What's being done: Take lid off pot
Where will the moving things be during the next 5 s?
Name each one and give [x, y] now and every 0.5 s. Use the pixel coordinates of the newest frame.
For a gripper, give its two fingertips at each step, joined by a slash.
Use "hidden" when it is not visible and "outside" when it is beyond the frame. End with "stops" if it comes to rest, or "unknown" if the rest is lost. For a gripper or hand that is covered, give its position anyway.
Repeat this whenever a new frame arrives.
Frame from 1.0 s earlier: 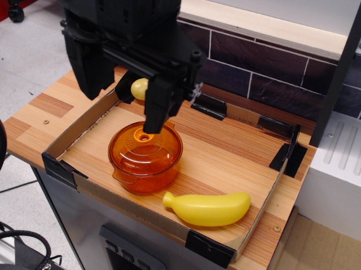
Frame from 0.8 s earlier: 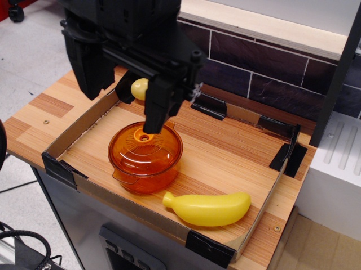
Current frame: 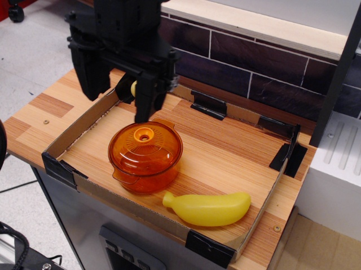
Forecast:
orange transparent lid: [146, 148] [146, 148] [146, 148] [146, 148] [147, 148] [149, 133] [165, 101] [204, 109] [228, 137] [233, 149] [234, 152]
black gripper: [95, 98]/[142, 120] [104, 108]/[147, 129] [116, 127]/[156, 147] [126, 134]/[157, 150] [134, 136]/[152, 146] [134, 120]/[153, 129] [151, 86]/[174, 93] [193, 96]/[217, 102] [218, 125]/[241, 133] [219, 136]/[247, 146] [211, 133]/[252, 150]

